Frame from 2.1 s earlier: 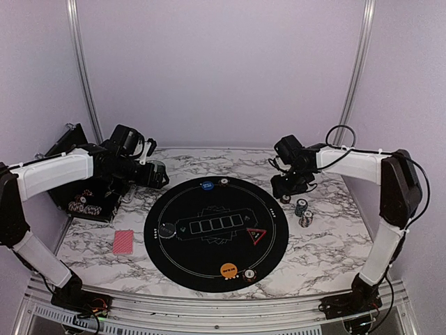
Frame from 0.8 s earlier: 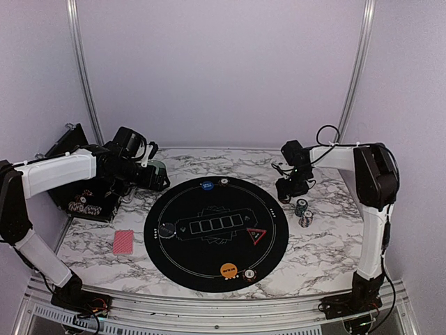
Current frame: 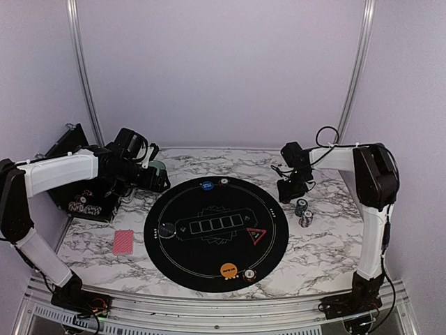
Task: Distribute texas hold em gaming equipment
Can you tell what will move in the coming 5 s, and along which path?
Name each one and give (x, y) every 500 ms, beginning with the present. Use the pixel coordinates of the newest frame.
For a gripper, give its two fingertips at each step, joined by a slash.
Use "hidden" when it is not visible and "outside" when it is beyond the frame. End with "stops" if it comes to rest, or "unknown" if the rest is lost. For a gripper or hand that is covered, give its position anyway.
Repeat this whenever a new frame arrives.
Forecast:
red and black poker chip stack: (285, 199) (286, 195) (262, 186) hidden hidden hidden hidden (178, 250) stops
robot's left gripper: (145, 183)/(169, 186) (145, 183)/(169, 186) (143, 183)/(167, 186) (135, 180)/(158, 177) (131, 179)/(153, 175) (130, 179)/(153, 175) (131, 179)/(153, 175) (133, 179)/(155, 175) (142, 191)/(167, 188) (154, 232)/(183, 235) (164, 244)/(190, 250)
robot's right gripper: (281, 200)/(290, 198) (281, 195)/(290, 194) (260, 188)/(269, 185) (218, 205)/(227, 200) (184, 234)/(192, 228) (173, 252)/(181, 245) (171, 255)/(182, 245) (169, 243)/(182, 233) (208, 180)/(222, 174) (231, 167)/(246, 163) (239, 160)/(254, 157)

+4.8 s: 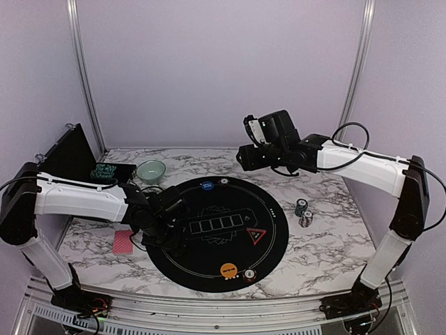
red and black poker chip stack: (178, 250) hidden hidden hidden hidden hidden hidden (151, 241) stops
robot's left gripper: (160, 243)/(188, 249) (168, 246)/(188, 252) (171, 248)/(185, 254) (173, 249)/(185, 253) (158, 246)/(170, 249) (145, 239)/(157, 242) (139, 237)/(158, 242) (138, 234)/(163, 241) (152, 207)/(179, 214) (160, 183)/(185, 189) (157, 188)/(182, 195)
robot's right gripper: (237, 158)/(253, 155) (240, 159)/(256, 156) (242, 160)/(258, 157) (245, 160)/(261, 157) (245, 161)/(261, 158) (245, 161)/(261, 158) (244, 161)/(260, 158) (245, 163)/(261, 160) (255, 172)/(271, 169) (290, 185)/(306, 184) (297, 203)/(315, 201)

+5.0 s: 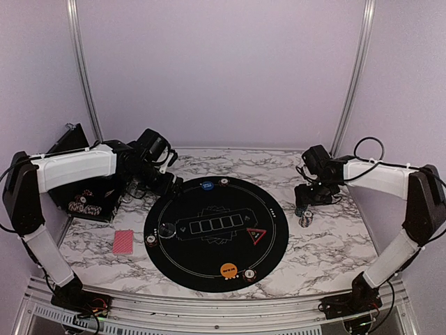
green poker chip stack: (302, 204) (302, 204) (302, 204) (302, 204) (302, 204) (302, 204) (302, 204) (302, 204) (302, 203) (301, 200) (290, 188)
robot's right gripper: (297, 204)/(315, 202) (293, 203)/(310, 201) (294, 203)/(309, 201) (295, 203)/(308, 201) (296, 203)/(308, 202) (296, 204)/(307, 203) (296, 205)/(307, 204) (297, 205)/(306, 204) (297, 204)/(306, 203) (297, 200)/(306, 200) (289, 187)/(299, 186)

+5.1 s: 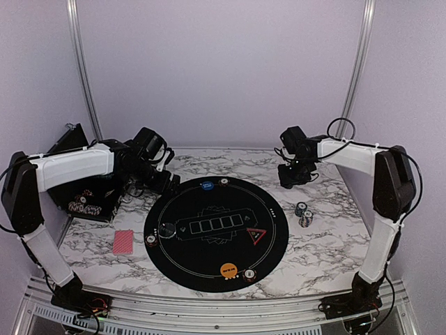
green poker chip stack: (287, 185) (263, 182) hidden hidden hidden hidden hidden hidden hidden (237, 185) (237, 185)
robot's right gripper: (282, 184)/(291, 183) (255, 183)/(264, 181) (243, 187)/(251, 183) (234, 188)/(241, 183) (231, 188)/(237, 183) (230, 189)/(238, 183) (229, 189)/(239, 181) (228, 191)/(241, 182) (234, 199)/(248, 189) (255, 195)/(272, 189) (288, 200)/(305, 197)

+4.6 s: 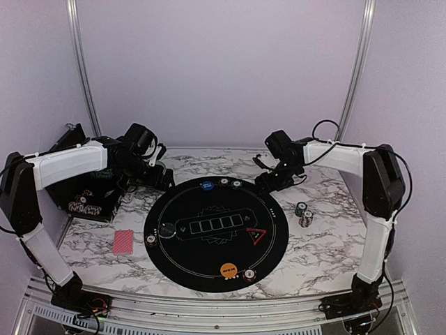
green poker chip stack: (301, 207) (301, 207) (301, 207) (301, 207) (301, 207) (301, 207) (302, 205) (301, 200) (293, 199) (284, 200) hidden
robot's right gripper: (258, 195)/(274, 189) (289, 201)/(306, 198) (295, 201)/(310, 199) (295, 206)/(308, 205) (296, 208)/(307, 207) (297, 208)/(306, 207) (297, 207)/(306, 206) (296, 201)/(305, 200) (289, 198)/(298, 196) (272, 202)/(282, 199) (238, 235)/(247, 229)

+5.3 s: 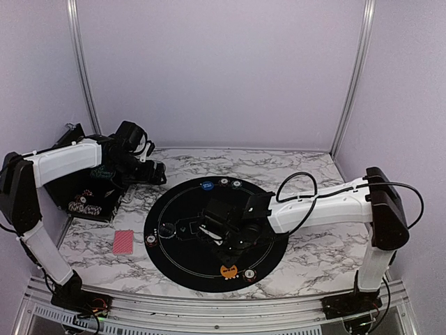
robot's right gripper: (219, 261)/(227, 252) (208, 280)/(216, 271) (208, 288)/(216, 278) (207, 289)/(216, 279) (206, 291)/(217, 278) (199, 280)/(215, 263) (230, 222)/(249, 212) (282, 194)/(300, 191) (291, 202)/(308, 199) (293, 206)/(306, 205) (294, 211)/(306, 209)

